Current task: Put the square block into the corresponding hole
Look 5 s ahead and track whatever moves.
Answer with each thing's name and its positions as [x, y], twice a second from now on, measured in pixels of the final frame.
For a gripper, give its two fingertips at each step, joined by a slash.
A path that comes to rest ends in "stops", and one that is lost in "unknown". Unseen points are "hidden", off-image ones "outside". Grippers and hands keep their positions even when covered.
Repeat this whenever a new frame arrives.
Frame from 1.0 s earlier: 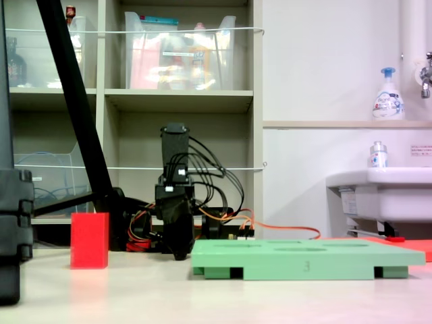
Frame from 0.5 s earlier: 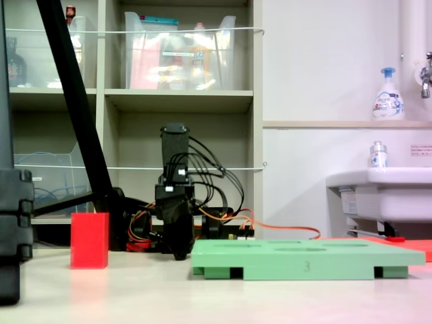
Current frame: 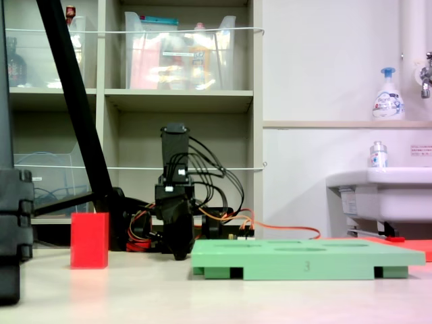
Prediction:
red square block: [90, 240] [90, 240] [90, 240] [90, 240] [92, 240] [96, 240] [97, 236] [146, 194] [235, 181] [275, 199] [288, 209]
gripper: [176, 291]/[181, 273] [154, 290]/[160, 274] [147, 214]/[157, 205] [137, 187]/[143, 188] [129, 205]/[131, 221] [127, 220]/[125, 239] [127, 228]/[125, 240] [137, 190]/[143, 189] [200, 190]/[232, 191] [235, 200]/[268, 202] [243, 206]/[275, 208]

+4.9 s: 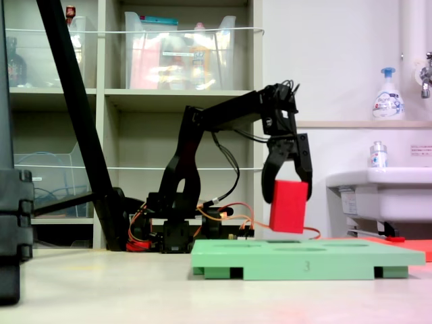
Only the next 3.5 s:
red square block: [288, 207] [288, 219] [287, 232] [285, 235] stops
gripper: [243, 206]/[275, 207] [243, 217]/[275, 220] [243, 226]/[275, 230] [222, 192]/[279, 195] [184, 158]/[231, 141] [165, 184]/[183, 175] [175, 288]/[179, 270] [180, 292]/[180, 273]

